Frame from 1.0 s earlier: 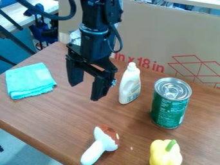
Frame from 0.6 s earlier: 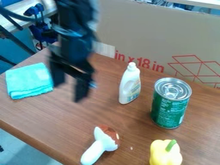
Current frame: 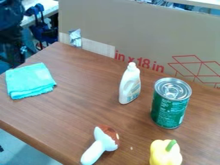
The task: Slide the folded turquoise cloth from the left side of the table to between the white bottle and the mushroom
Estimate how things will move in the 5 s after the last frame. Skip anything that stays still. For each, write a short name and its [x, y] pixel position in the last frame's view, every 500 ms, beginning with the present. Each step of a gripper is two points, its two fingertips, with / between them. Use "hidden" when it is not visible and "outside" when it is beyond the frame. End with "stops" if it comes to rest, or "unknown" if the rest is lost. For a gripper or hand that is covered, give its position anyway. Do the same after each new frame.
folded turquoise cloth: [30, 81] [30, 81] [30, 81] [30, 81] [30, 81] [30, 82] [30, 83] [65, 95] [105, 107] [109, 115] [109, 115]
white bottle: [130, 85] [130, 85] [130, 85] [130, 85] [130, 85] [130, 85] [130, 85] [130, 85] [134, 84] stops
brown-capped toy mushroom: [101, 144] [101, 144] [101, 144] [101, 144] [101, 144] [101, 144] [101, 144] [101, 144] [101, 144] [106, 148] [106, 149]
black robot gripper: [0, 61]/[16, 67] outside outside outside [8, 79]/[31, 73] [5, 85]/[28, 77] [1, 94]/[22, 85] [36, 103]/[56, 97] [76, 113]/[96, 109] [75, 116]/[97, 113] [53, 103]/[80, 101]

